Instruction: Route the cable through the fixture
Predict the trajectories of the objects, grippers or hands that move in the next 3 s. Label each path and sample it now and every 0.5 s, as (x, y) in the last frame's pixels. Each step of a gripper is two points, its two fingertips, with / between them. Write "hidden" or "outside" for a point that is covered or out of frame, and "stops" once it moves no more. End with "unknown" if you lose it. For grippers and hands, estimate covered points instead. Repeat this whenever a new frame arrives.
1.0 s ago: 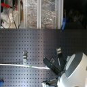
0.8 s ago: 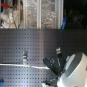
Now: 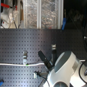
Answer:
white cable: (43, 64) (43, 60) (42, 57) (42, 60) (42, 60) (41, 59) (41, 57)
robot's right gripper: (53, 67)/(53, 66) (51, 62)/(51, 61) (49, 59)/(49, 58) (49, 64)/(49, 63) (48, 62)/(49, 62) (48, 61)/(48, 60) (47, 58)/(48, 58)

